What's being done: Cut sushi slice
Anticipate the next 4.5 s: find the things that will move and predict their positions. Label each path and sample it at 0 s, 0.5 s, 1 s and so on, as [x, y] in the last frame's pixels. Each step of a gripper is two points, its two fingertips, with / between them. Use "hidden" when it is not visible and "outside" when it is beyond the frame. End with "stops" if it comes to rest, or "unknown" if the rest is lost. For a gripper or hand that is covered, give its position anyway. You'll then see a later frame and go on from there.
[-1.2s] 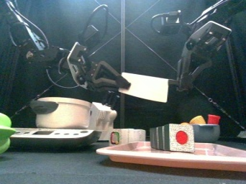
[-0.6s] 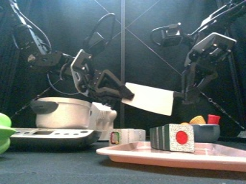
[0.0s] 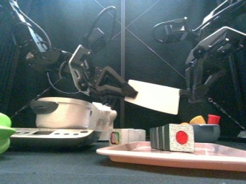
toy cleaver with white blade: [157, 96] [157, 100] [158, 105] [159, 109] [159, 112] [159, 115] [161, 119] [161, 123] [161, 127] [161, 129]
left gripper: [136, 95]/[135, 93] [137, 100]/[136, 98] [138, 105]/[136, 103] [139, 111]/[137, 109] [138, 115]/[137, 113] [139, 119]/[137, 117] [140, 126]/[139, 124] [140, 130]/[138, 128] [140, 135]/[139, 133] [140, 138]/[139, 136]
right gripper: [195, 101]/[190, 101] [195, 104]/[189, 103] [194, 109]/[189, 108] [195, 112]/[190, 111] [195, 115]/[189, 114] [195, 118]/[190, 117] [197, 120]/[191, 119] [197, 121]/[191, 120] [197, 124]/[192, 123] [198, 126]/[192, 124]

